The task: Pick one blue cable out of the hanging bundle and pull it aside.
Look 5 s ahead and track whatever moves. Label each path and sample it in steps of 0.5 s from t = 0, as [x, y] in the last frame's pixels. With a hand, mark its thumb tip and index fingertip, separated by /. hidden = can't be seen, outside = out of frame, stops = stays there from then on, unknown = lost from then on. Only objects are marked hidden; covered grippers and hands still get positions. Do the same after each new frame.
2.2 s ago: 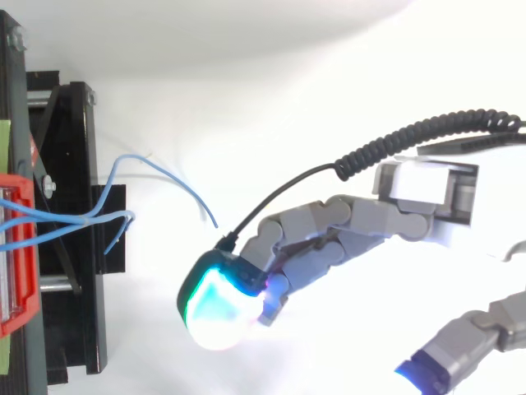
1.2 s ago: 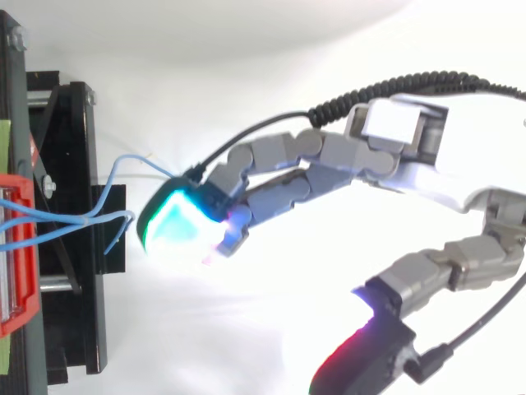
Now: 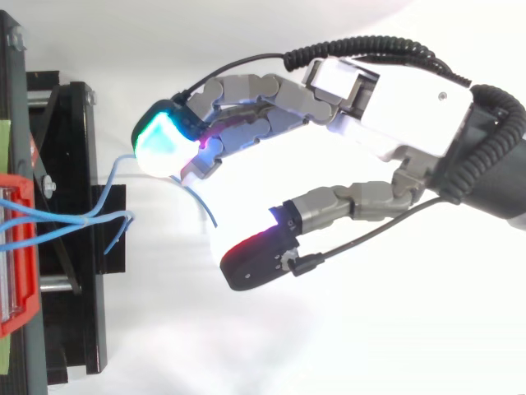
blue cable: [81, 221] [81, 221] [81, 221] [81, 221] [83, 225] [86, 229] [89, 236] [92, 247] [93, 249] [96, 244] [98, 234]
blue cable: [111, 188] [111, 188] [111, 188] [111, 188] [102, 206] [93, 225] [87, 246] [94, 270] [94, 269] [94, 263] [98, 252]
blue cable: [72, 230] [72, 230] [72, 230] [72, 230] [76, 234] [81, 239] [84, 245] [85, 253] [86, 254] [87, 249] [89, 241]
five-fingered robot hand: [220, 258]/[157, 169] [198, 241]/[139, 150] [176, 223]/[121, 131] [154, 206]/[104, 113] [145, 246]/[97, 165] [136, 286]/[89, 217] [130, 321]/[86, 264] [136, 330]/[95, 285] [139, 317]/[102, 284] [133, 311]/[107, 286] [130, 295]/[110, 286]

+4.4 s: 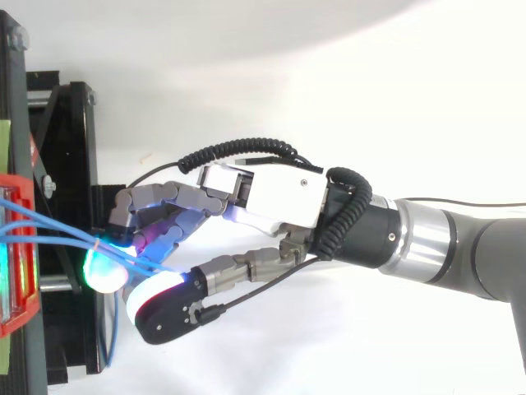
blue cable: [95, 246] [98, 236] [100, 216] [105, 199] [111, 194] [117, 192] [113, 196] [105, 213] [99, 232] [100, 248] [104, 254]
blue cable: [94, 266] [97, 254] [99, 235] [100, 220] [100, 213] [102, 206] [103, 207] [99, 221] [95, 237] [97, 252] [101, 259]
blue cable: [87, 251] [88, 243] [89, 224] [89, 207] [89, 201] [90, 197] [90, 201] [89, 219] [88, 238] [90, 256] [94, 264]
five-fingered robot hand: [134, 314]/[107, 286] [130, 298]/[109, 286] [132, 262]/[114, 264] [133, 227]/[116, 239] [127, 208]/[113, 226] [120, 188]/[111, 212] [119, 197]/[111, 219] [126, 239]/[114, 241] [129, 276]/[114, 265] [134, 300]/[117, 285] [144, 311]/[124, 292]

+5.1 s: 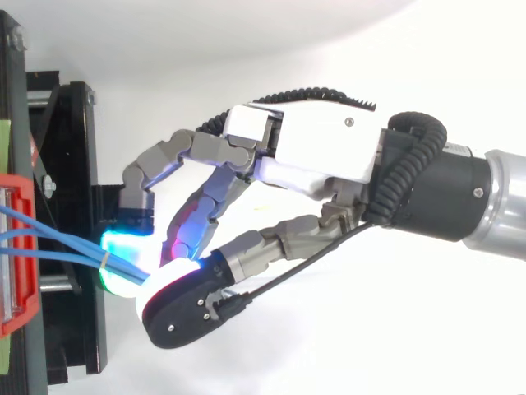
blue cable: [104, 254] [95, 258] [86, 265] [89, 261] [92, 256] [93, 252] [94, 247] [92, 251] [96, 248] [98, 249] [109, 239]
blue cable: [101, 259] [88, 258] [83, 266] [86, 261] [89, 257] [90, 253] [89, 249] [87, 253] [91, 250] [91, 250] [96, 247]
blue cable: [94, 264] [84, 263] [80, 271] [82, 266] [84, 260] [84, 256] [83, 251] [83, 255] [86, 252] [87, 252] [89, 244]
five-fingered robot hand: [144, 311]/[123, 292] [106, 305]/[92, 295] [98, 324]/[85, 304] [101, 317]/[91, 302] [103, 311]/[97, 300] [102, 304]/[99, 296] [99, 298]/[98, 291] [103, 303]/[96, 294] [105, 297]/[103, 292] [113, 301]/[102, 289] [107, 276]/[107, 272]

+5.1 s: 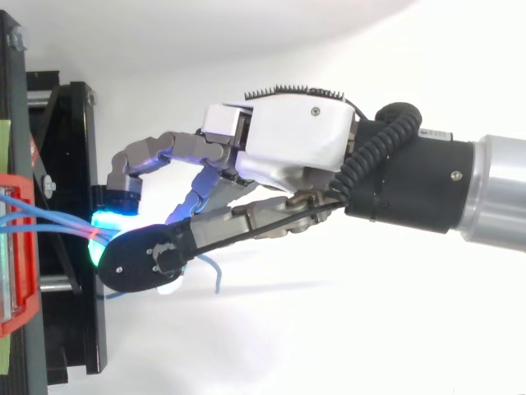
blue cable: [113, 236] [105, 240] [109, 235] [95, 245] [100, 242] [100, 245] [98, 248] [97, 249] [96, 252] [97, 253] [97, 257]
blue cable: [97, 245] [97, 249] [95, 254] [85, 252] [87, 256] [91, 261] [87, 263] [88, 263] [89, 265] stops
blue cable: [90, 241] [90, 249] [90, 253] [81, 257] [82, 258] [86, 261] [82, 264] [83, 265] stops
five-fingered robot hand: [104, 267]/[109, 267] [111, 271]/[111, 275] [101, 250]/[113, 275] [82, 268]/[90, 276] [83, 258]/[95, 278] [86, 263]/[101, 279] [83, 269]/[93, 282] [89, 271]/[89, 284] [92, 271]/[91, 290] [93, 268]/[97, 289] [108, 297]/[101, 292]

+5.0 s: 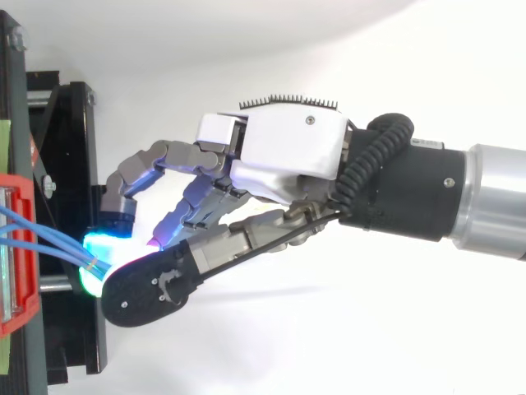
blue cable: [97, 257] [108, 251] [119, 246] [128, 245] [132, 241] [151, 236] [152, 238] [150, 240] [151, 244] [160, 244] [164, 239]
blue cable: [93, 264] [93, 259] [94, 254] [97, 254] [102, 254] [115, 251] [117, 254] [118, 257] [123, 260] [129, 261] [133, 260]
blue cable: [86, 267] [86, 275] [85, 283] [87, 282] [89, 277] [93, 257] [95, 257] [95, 257] [96, 256] [98, 254] [99, 251]
five-fingered robot hand: [108, 297]/[101, 292] [101, 259]/[96, 286] [93, 221]/[92, 280] [96, 216]/[98, 278] [99, 229]/[105, 279] [137, 258]/[133, 277] [139, 268]/[135, 280] [140, 266]/[137, 283] [166, 311]/[142, 286] [168, 295]/[151, 284] [168, 279]/[159, 281]

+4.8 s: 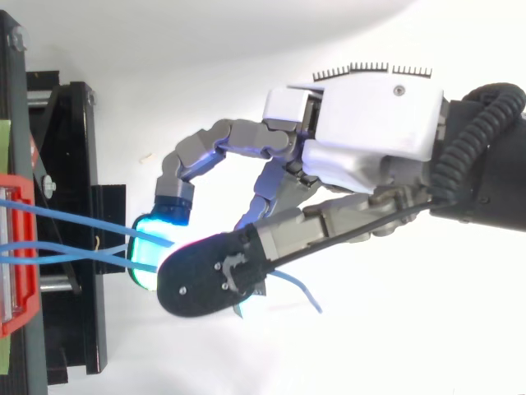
blue cable: [162, 243] [164, 234] [156, 229] [163, 225] [167, 220] [177, 216] [178, 214] [177, 213] [182, 217] stops
blue cable: [130, 262] [136, 258] [136, 257] [139, 253] [142, 246] stops
five-fingered robot hand: [164, 283]/[152, 286] [173, 278]/[164, 276] [176, 281]/[162, 274] [166, 246]/[166, 269] [192, 279]/[172, 258] [171, 234]/[177, 249] [185, 250]/[179, 246] [211, 286]/[181, 245] [208, 288]/[181, 251] [204, 286]/[182, 254] [194, 275]/[182, 254]

